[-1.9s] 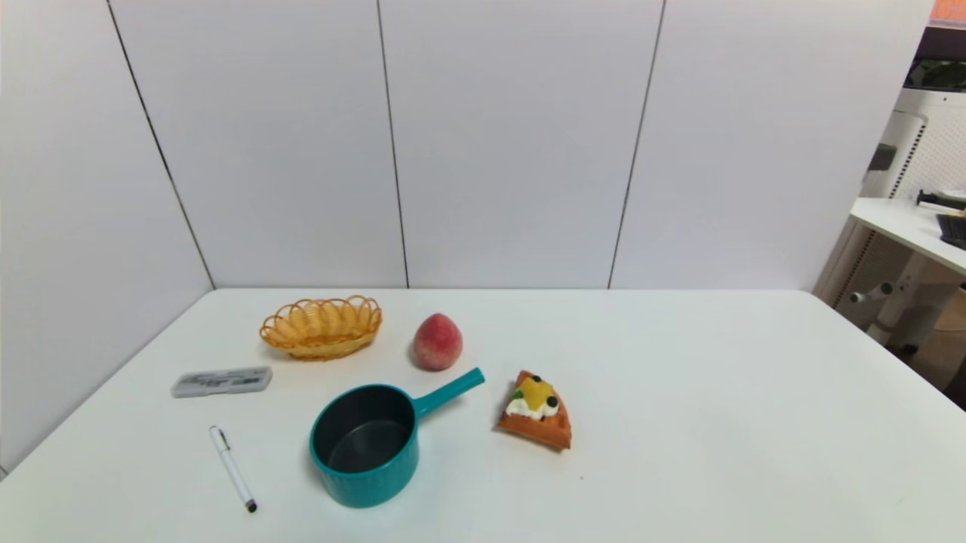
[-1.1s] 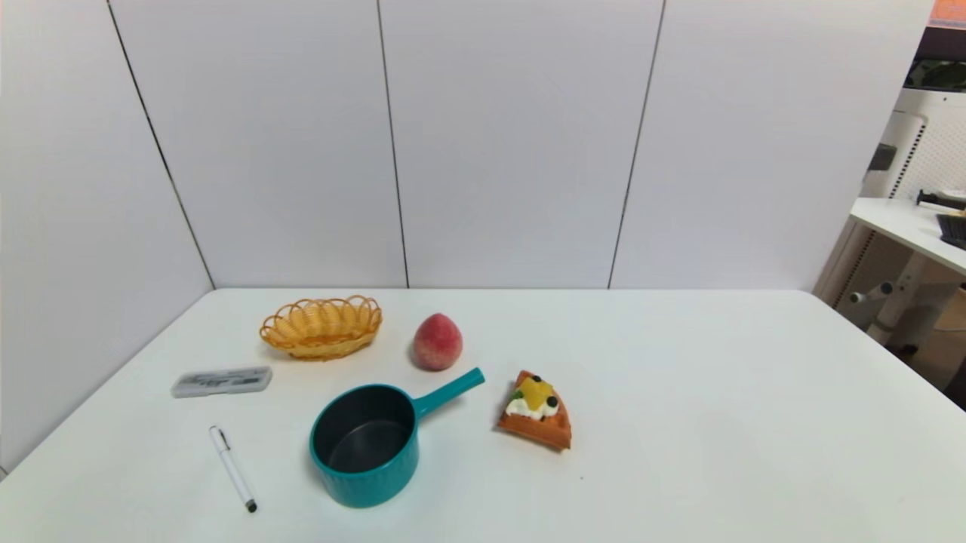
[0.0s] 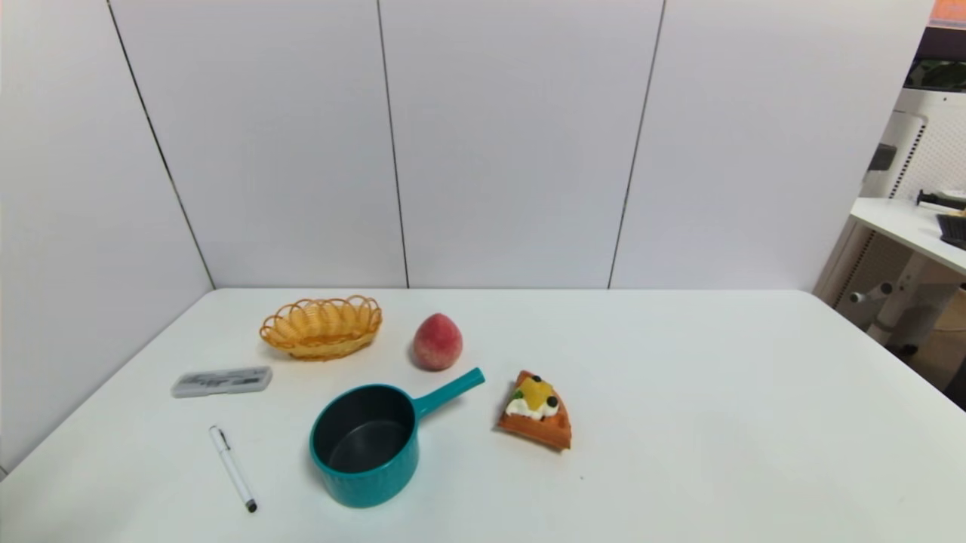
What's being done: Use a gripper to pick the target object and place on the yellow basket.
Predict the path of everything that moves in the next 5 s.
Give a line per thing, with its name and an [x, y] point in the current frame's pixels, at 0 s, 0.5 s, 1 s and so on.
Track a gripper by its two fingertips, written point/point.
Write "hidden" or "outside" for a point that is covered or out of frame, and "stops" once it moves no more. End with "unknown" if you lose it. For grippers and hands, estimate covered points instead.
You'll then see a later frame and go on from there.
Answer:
teal saucepan: [377, 439] [377, 439] [377, 439] [377, 439] [377, 439] [377, 439] [377, 439] [376, 438] [368, 423] [351, 388] [323, 312]
robot's left gripper: outside [183, 200]/[258, 272] [336, 325]/[377, 399] [361, 372]/[396, 442] [353, 408]/[383, 483] [368, 420]/[397, 496] [369, 426]/[398, 501] [372, 432]/[393, 489] [380, 456]/[382, 461] [370, 434]/[372, 439] [337, 341]/[340, 346]

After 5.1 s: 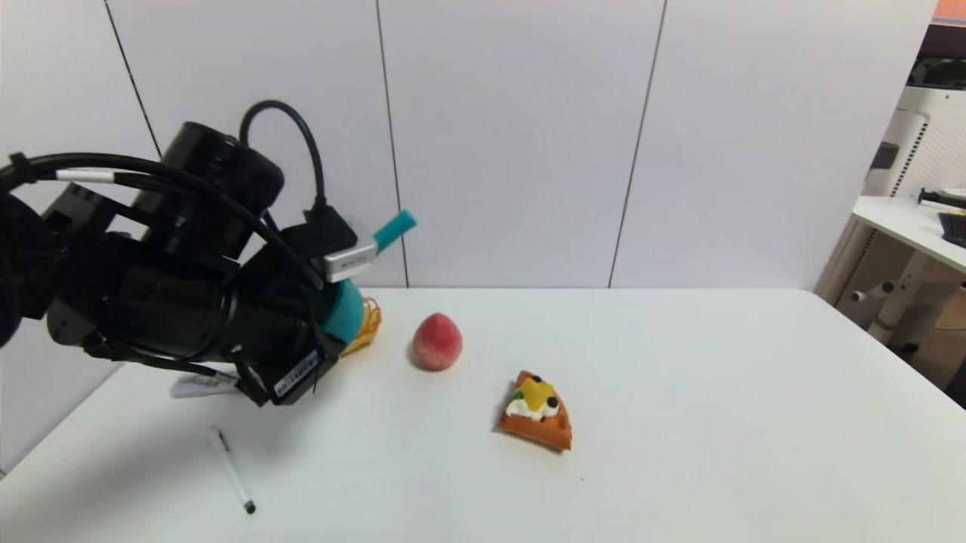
teal saucepan: [318, 297] [278, 222] [261, 176] [289, 215] [324, 252] [339, 281] [332, 299] [324, 306] stops
robot's left gripper: [332, 329]/[335, 334] [291, 257]/[295, 260] [269, 209]/[273, 214] [282, 233]/[285, 237] [335, 265]/[337, 268] [348, 298]/[350, 300] [343, 306]/[350, 316] [335, 288]/[356, 318] [314, 245]/[348, 284] [194, 118]/[272, 160] outside/[83, 135]

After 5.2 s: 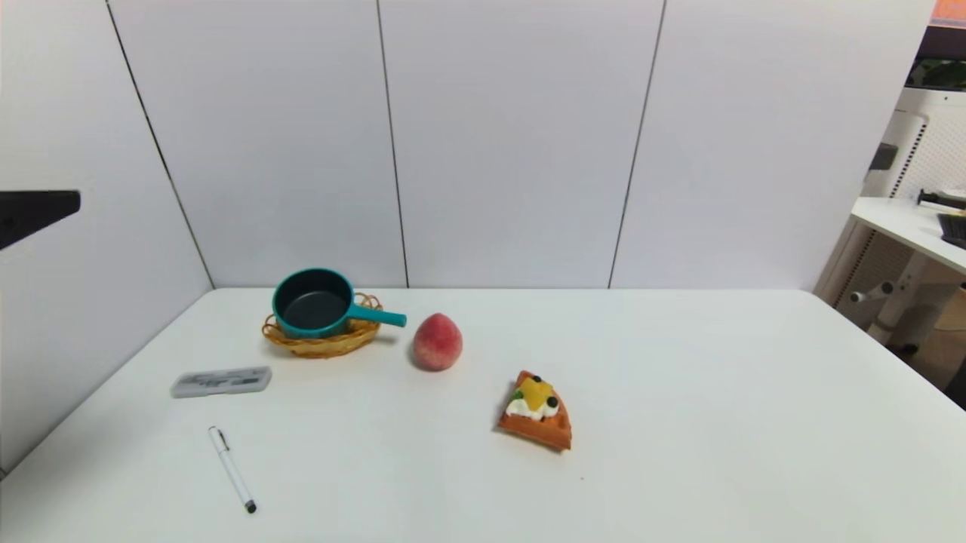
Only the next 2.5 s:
robot's left gripper: outside/[46, 181] outside/[14, 392] outside outside stops

